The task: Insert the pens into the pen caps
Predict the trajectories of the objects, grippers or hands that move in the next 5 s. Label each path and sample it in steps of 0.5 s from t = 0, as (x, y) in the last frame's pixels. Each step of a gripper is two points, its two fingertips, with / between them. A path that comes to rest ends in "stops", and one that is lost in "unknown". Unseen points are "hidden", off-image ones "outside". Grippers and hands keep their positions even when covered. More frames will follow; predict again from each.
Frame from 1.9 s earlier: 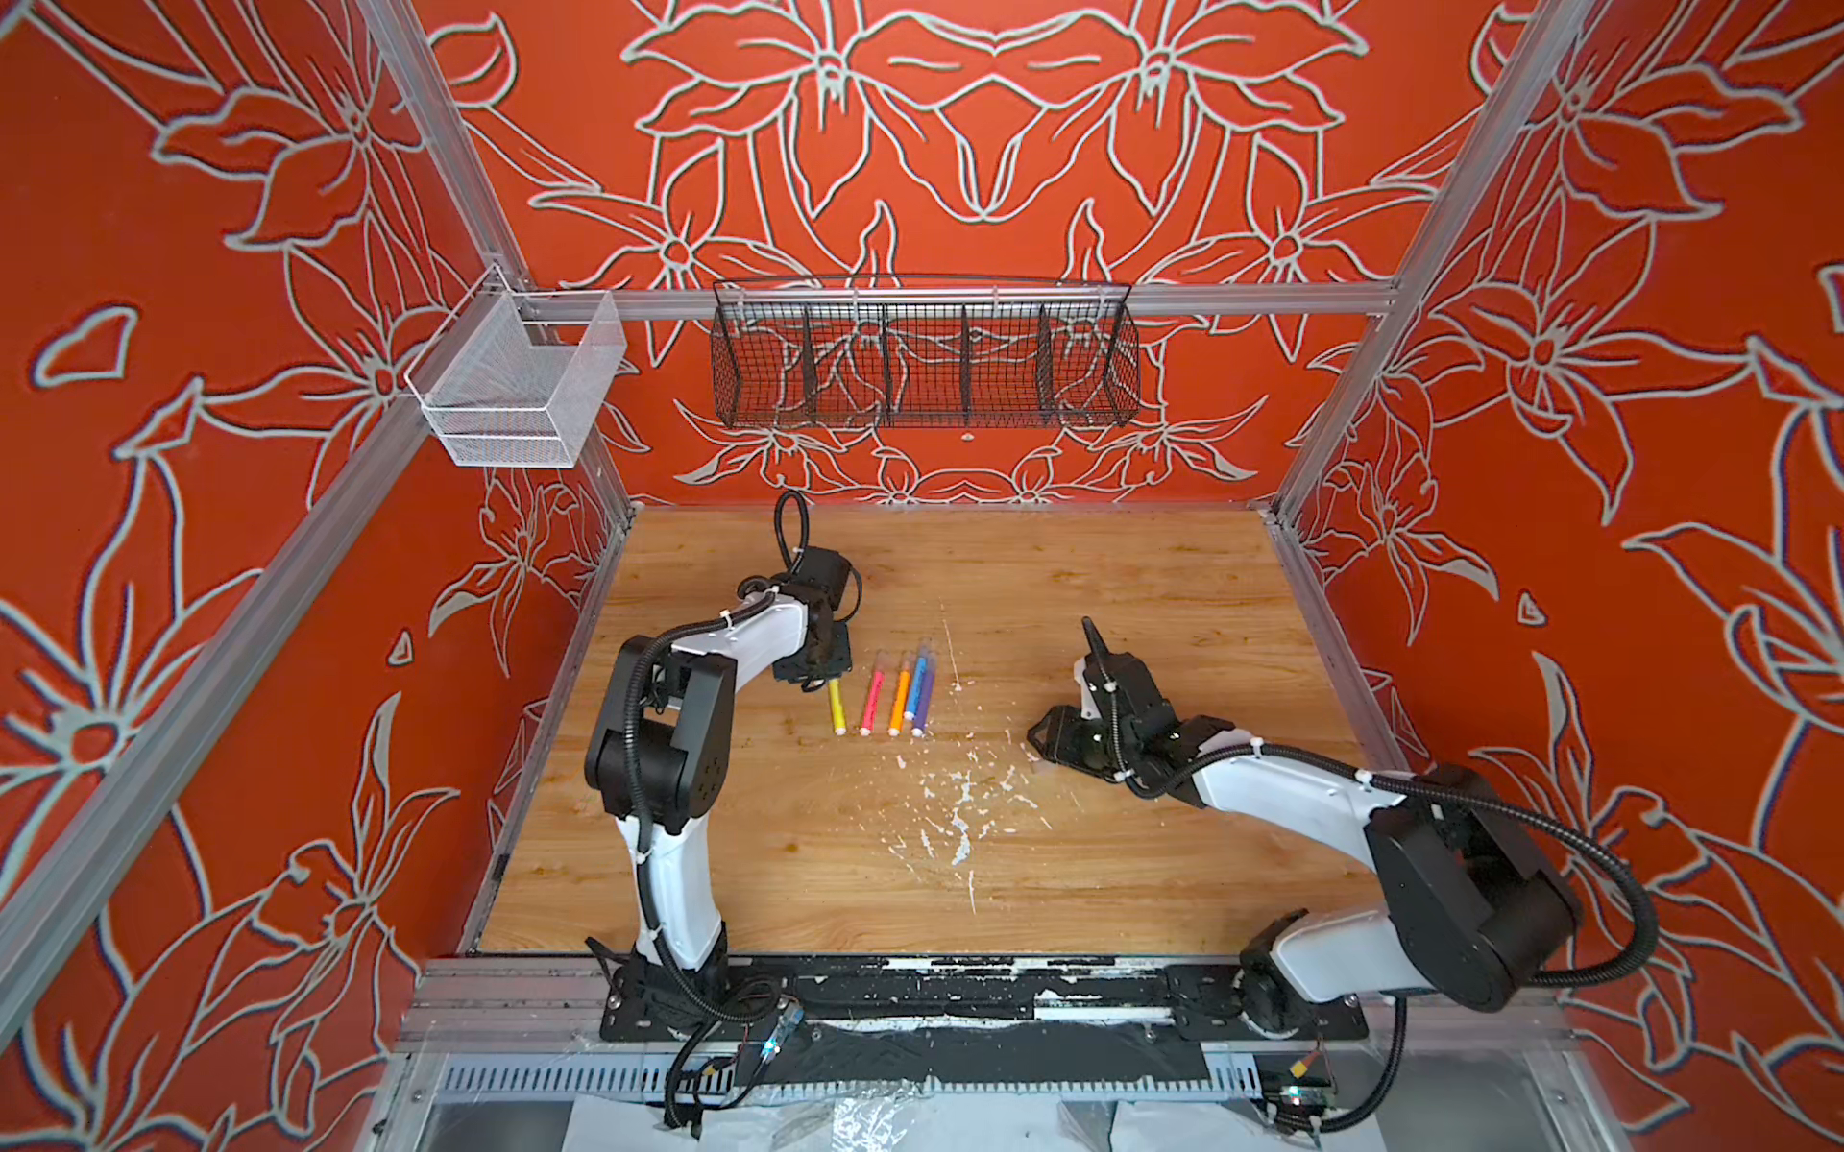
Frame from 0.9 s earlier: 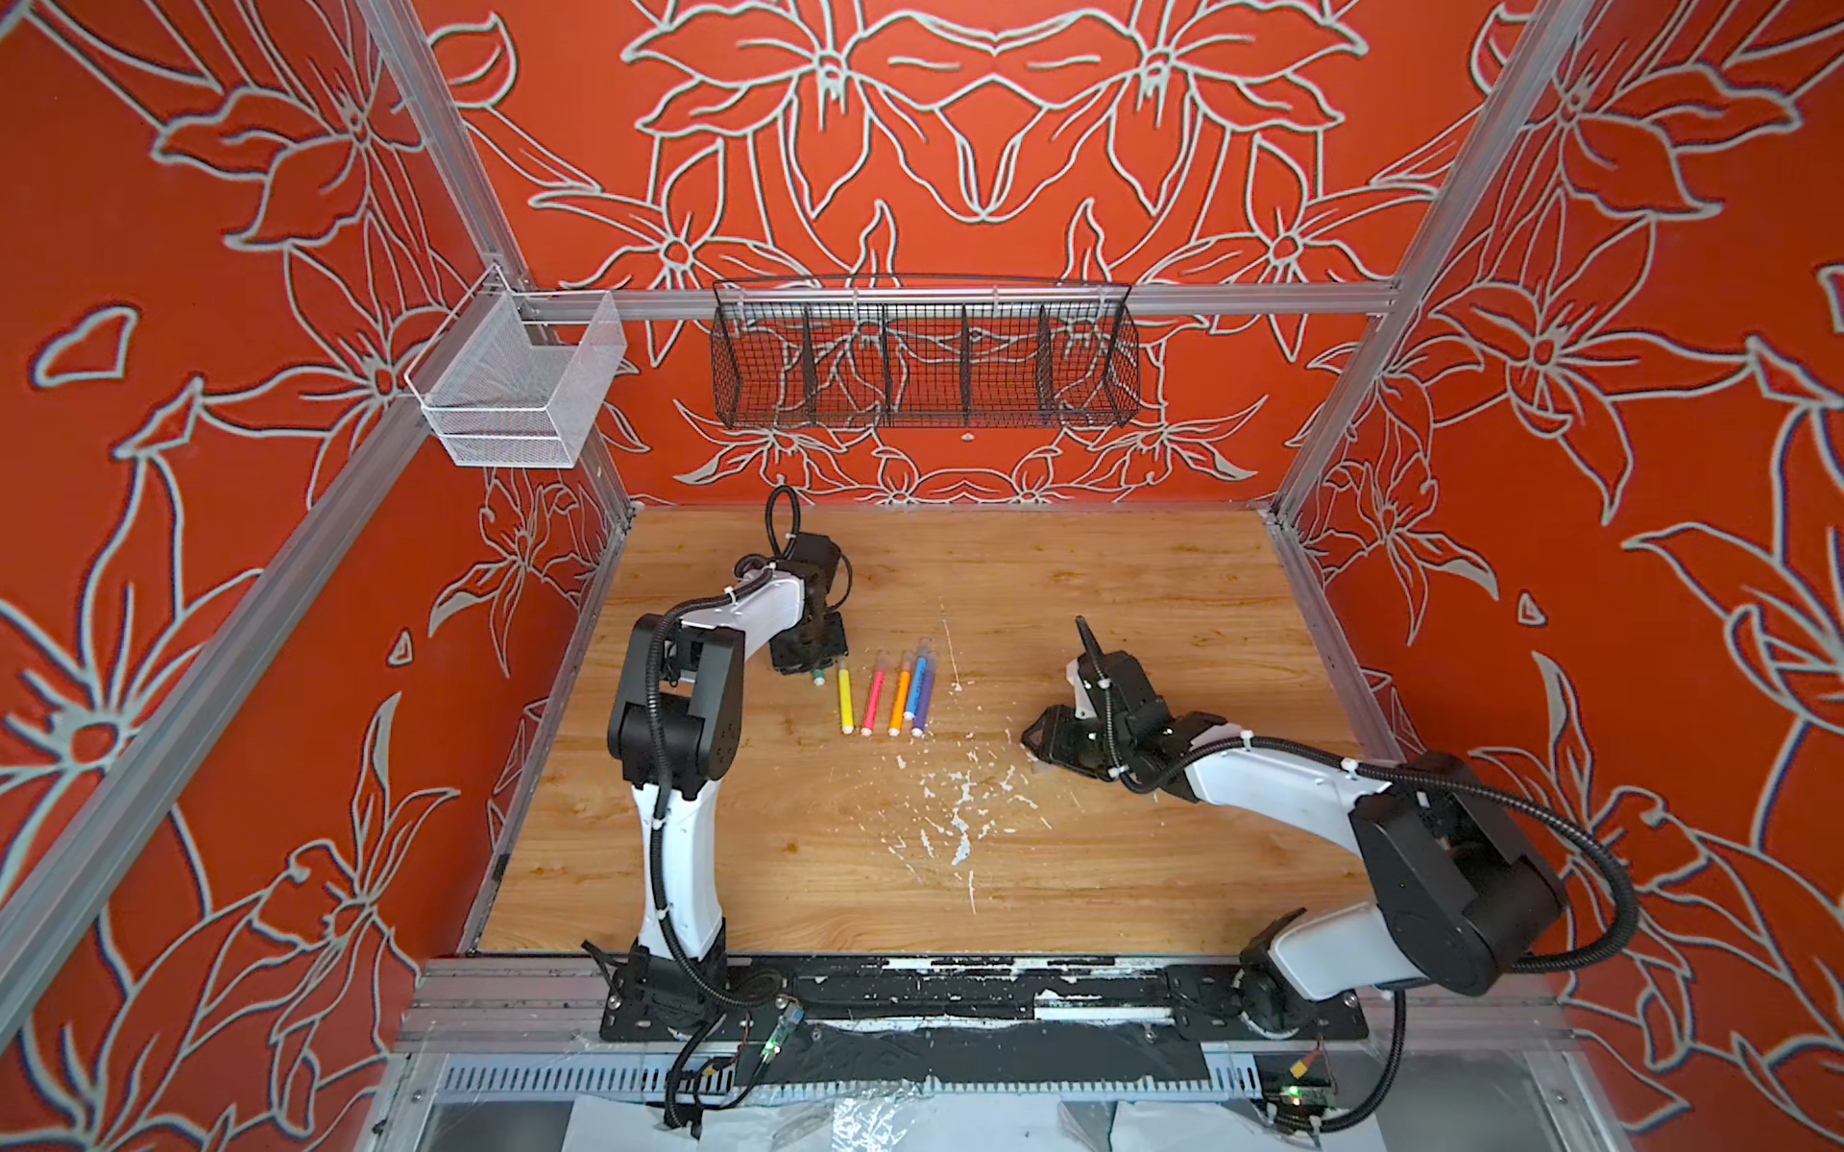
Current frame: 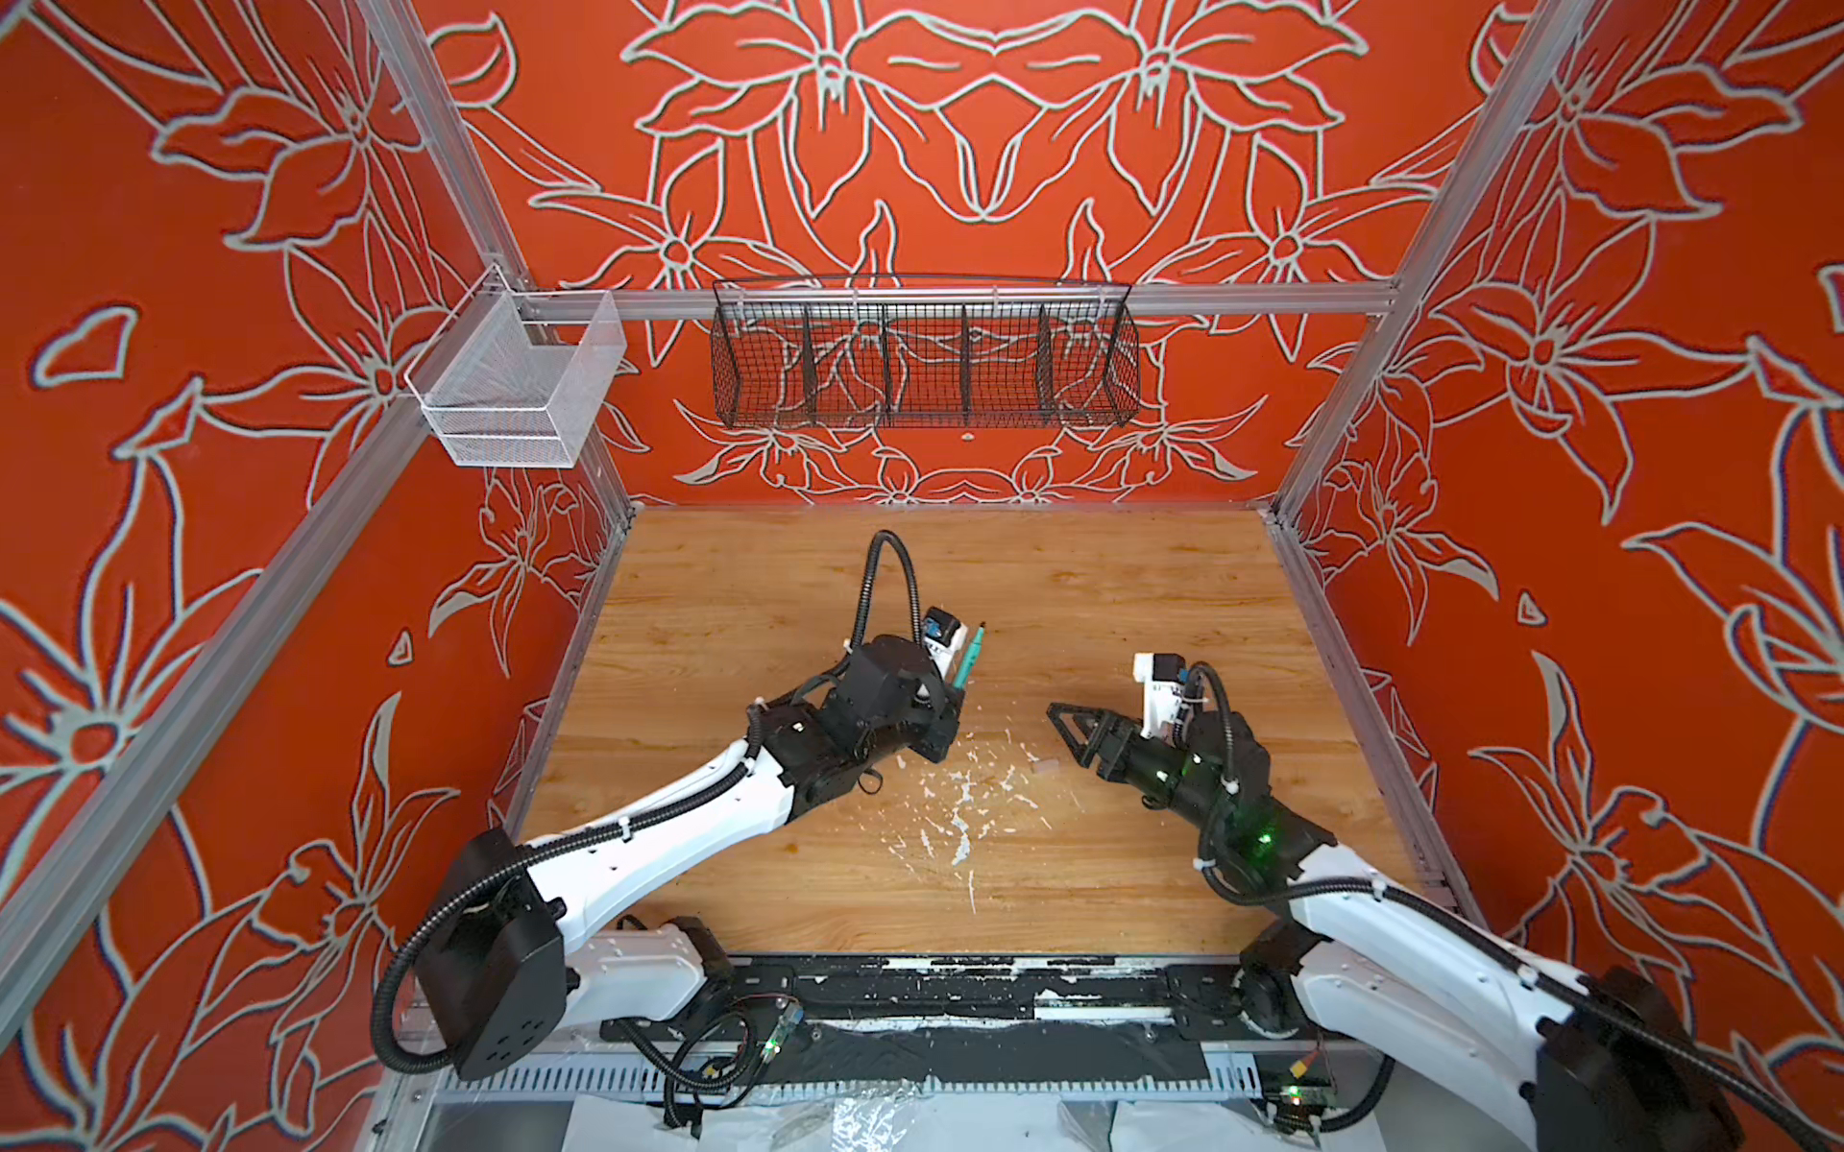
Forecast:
green pen: (968, 662) (1015, 707) (1047, 739) (1049, 742) (1046, 738) (935, 672) (878, 640) stops
robot's left gripper: (953, 691)/(959, 694) (1019, 738)/(1024, 744) (1032, 754)/(1037, 760) (1026, 743)/(1039, 760) (1031, 746)/(1037, 753) (893, 663)/(901, 665) (876, 664)/(884, 666) stops
robot's right gripper: (1051, 709)/(1073, 714) (1052, 699)/(1064, 696) (1043, 706)/(1048, 705) (1031, 712)/(1033, 711) (1025, 717)/(1031, 713) (1051, 708)/(1080, 719) (1041, 766)/(1077, 779) (1012, 754)/(1046, 767) (1004, 748)/(1035, 755) (1005, 754)/(1028, 756) (1005, 753)/(1020, 754)

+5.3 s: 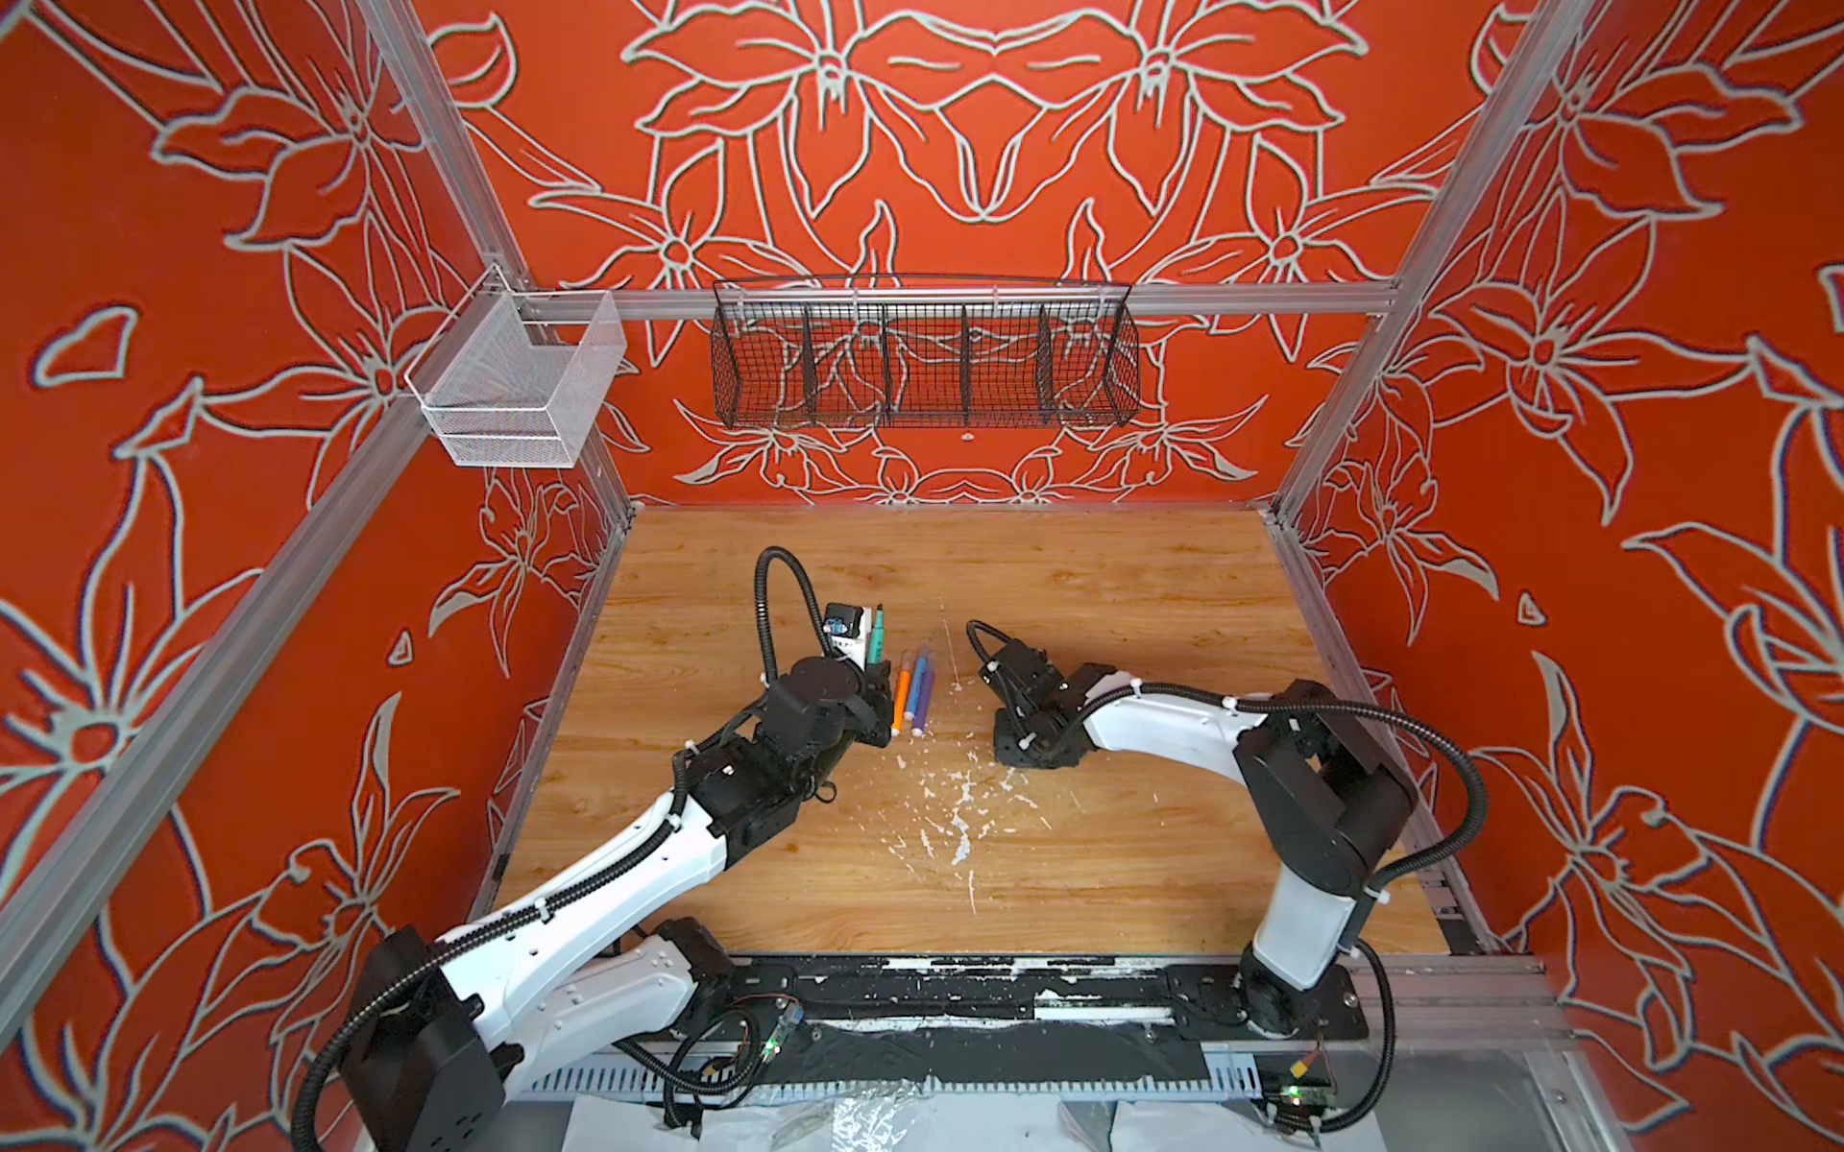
green pen: (876, 642) (868, 637) (877, 640) (912, 655) (932, 673) stops
clear pen cap: hidden hidden hidden hidden (1003, 645) (970, 616) (955, 622) stops
robot's left gripper: (876, 663)/(884, 665) (870, 658)/(879, 659) (869, 656)/(877, 658) (919, 677)/(926, 681) (940, 696)/(946, 701) stops
robot's right gripper: (1008, 753)/(1020, 754) (1009, 754)/(1021, 755) (1005, 752)/(1013, 752) (1022, 738)/(1029, 739) (1003, 634)/(1008, 636) (968, 594)/(972, 595) (952, 600)/(956, 601) (946, 606)/(950, 606) (950, 604)/(954, 604) (943, 626)/(947, 625) (945, 644)/(964, 639)

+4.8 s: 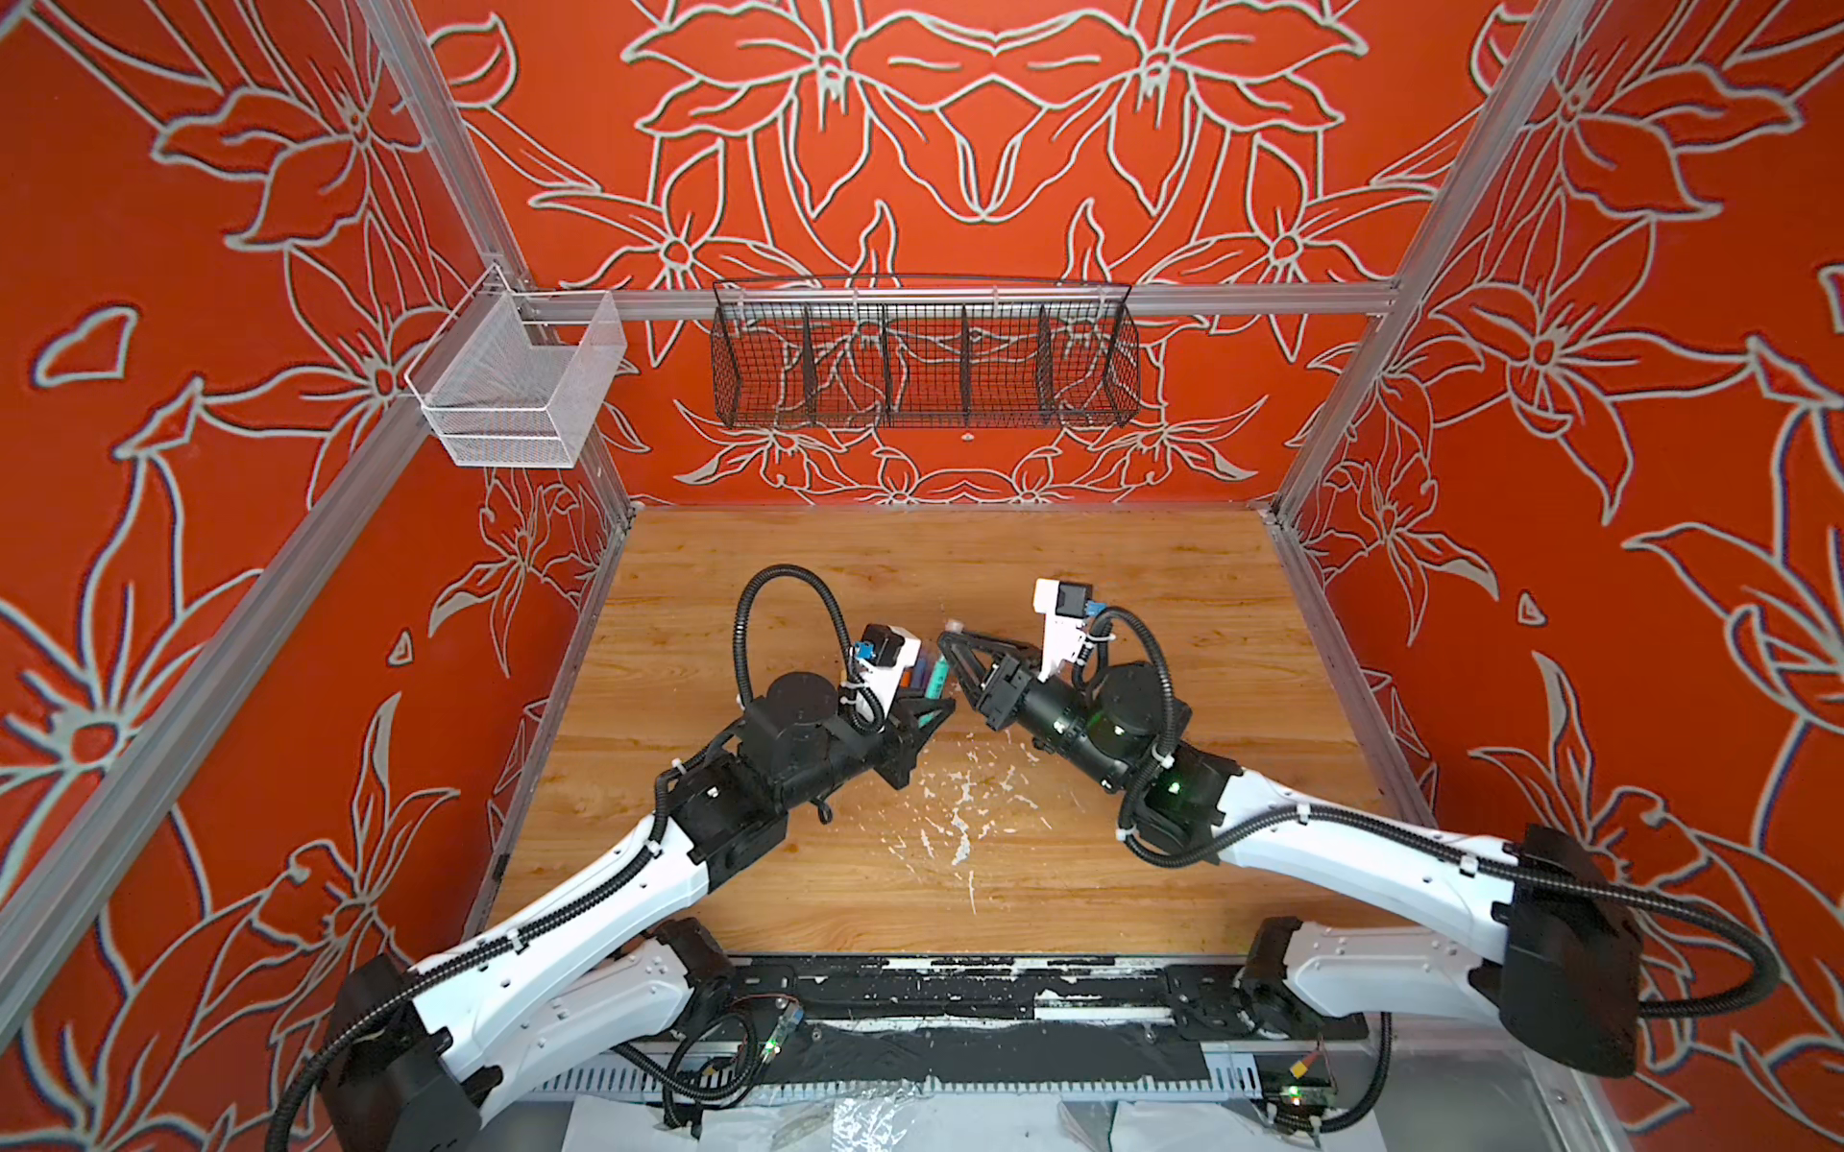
green pen: (936, 677) (936, 677) (941, 684) (949, 702) (953, 709) (962, 710) (954, 694) (919, 651) (934, 673) hidden hidden
clear pen cap: (951, 631) (951, 634) hidden hidden hidden hidden (976, 660) (929, 616) (942, 647) hidden hidden
robot's left gripper: (944, 699)/(951, 704) (945, 698)/(951, 703) (947, 702)/(954, 707) (960, 722)/(965, 727) (960, 716)/(966, 722) (982, 710)/(986, 717) (962, 711)/(966, 719) (930, 655)/(936, 660) (950, 741)/(957, 743) (962, 728)/(969, 729) (958, 709)/(965, 710)
robot's right gripper: (938, 636)/(949, 634) (963, 623)/(986, 620) (935, 615)/(943, 615) (949, 644)/(954, 641) (953, 647)/(956, 644) (986, 644)/(988, 639) (963, 656)/(964, 650) (933, 677)/(944, 662) (1070, 660)/(1122, 664) (1129, 676)/(1199, 695) (1150, 611)/(1231, 628)

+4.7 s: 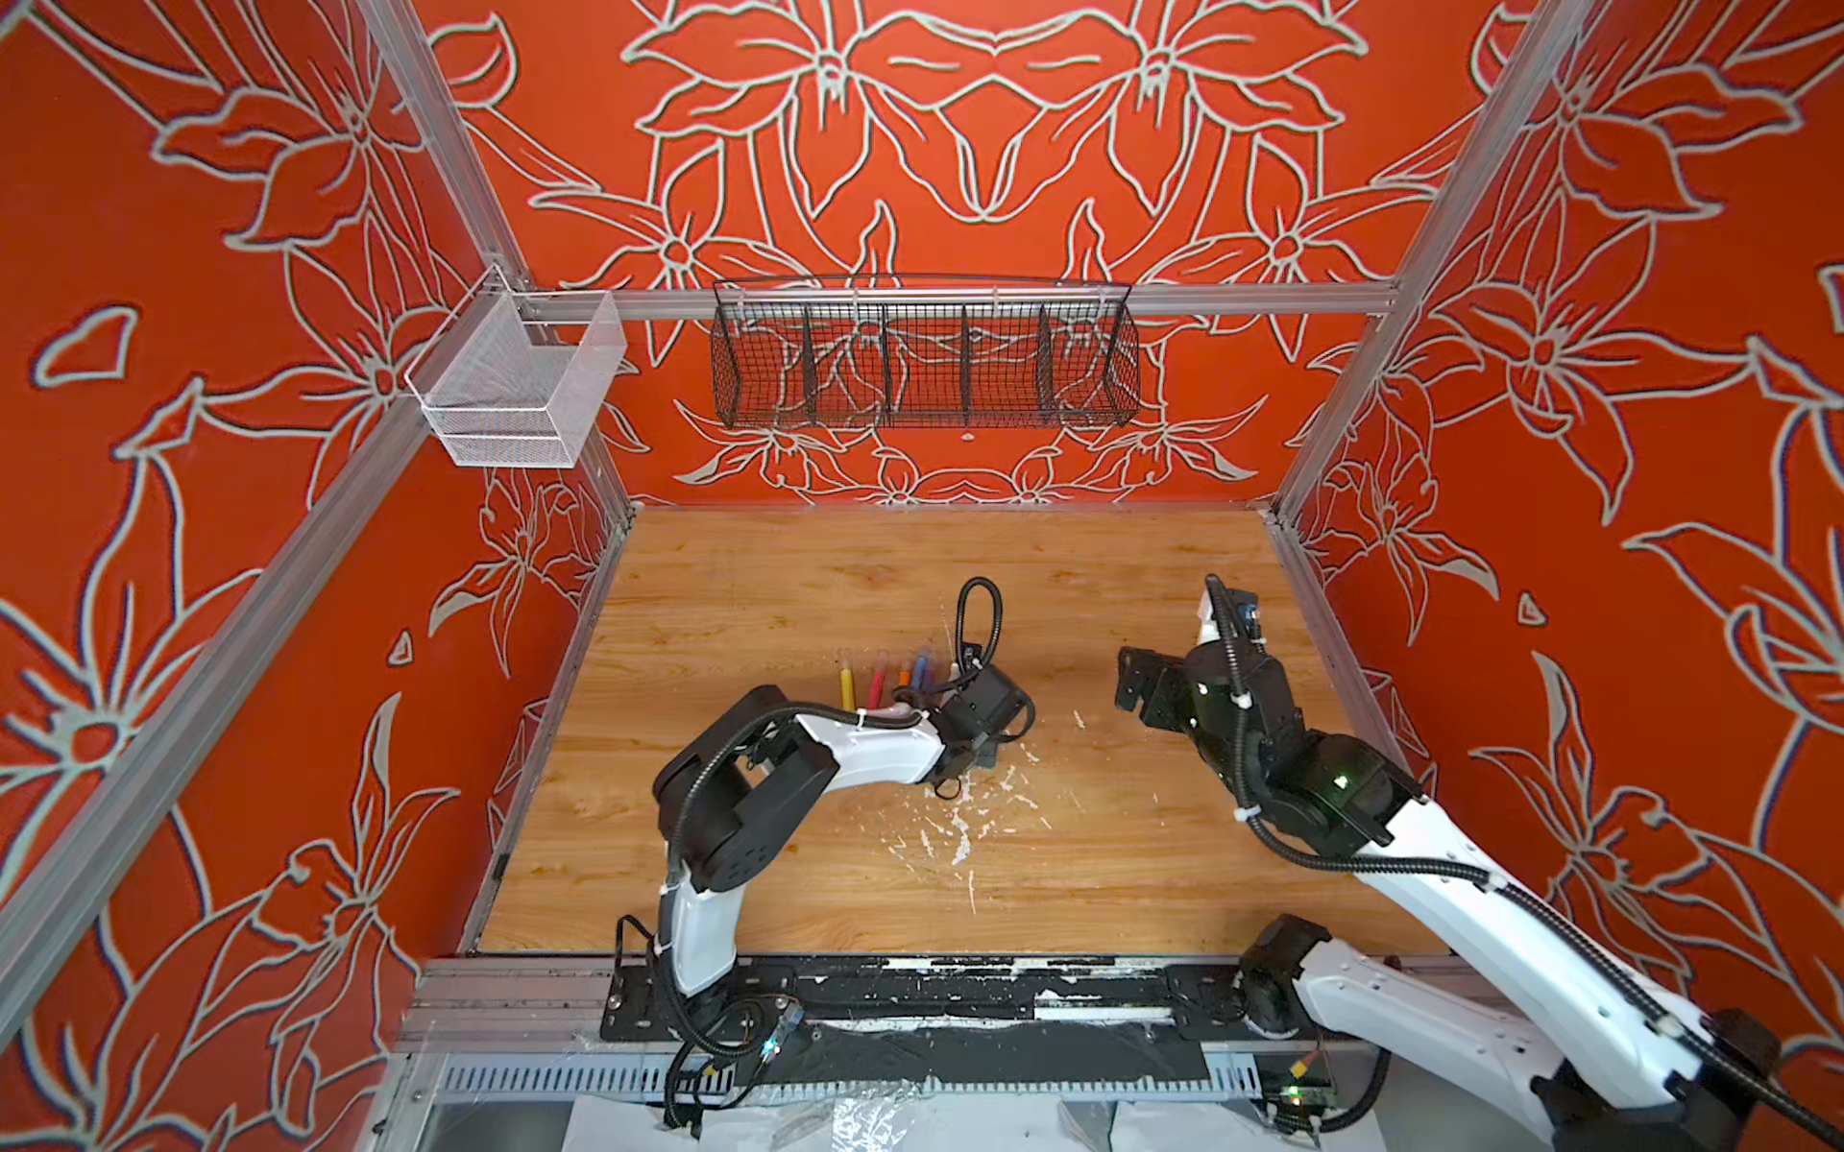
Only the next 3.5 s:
robot's left gripper: (959, 724)/(966, 725) (942, 705)/(957, 708) (872, 618)/(945, 632) (656, 703)/(725, 691) (659, 698)/(731, 683) (708, 698)/(775, 693) (704, 683)/(770, 675) (703, 684)/(768, 675)
robot's right gripper: (1124, 647)/(1199, 664) (1196, 613)/(1274, 639) (1230, 657)/(1306, 687) (1217, 663)/(1292, 684) (1189, 662)/(1260, 672) stops

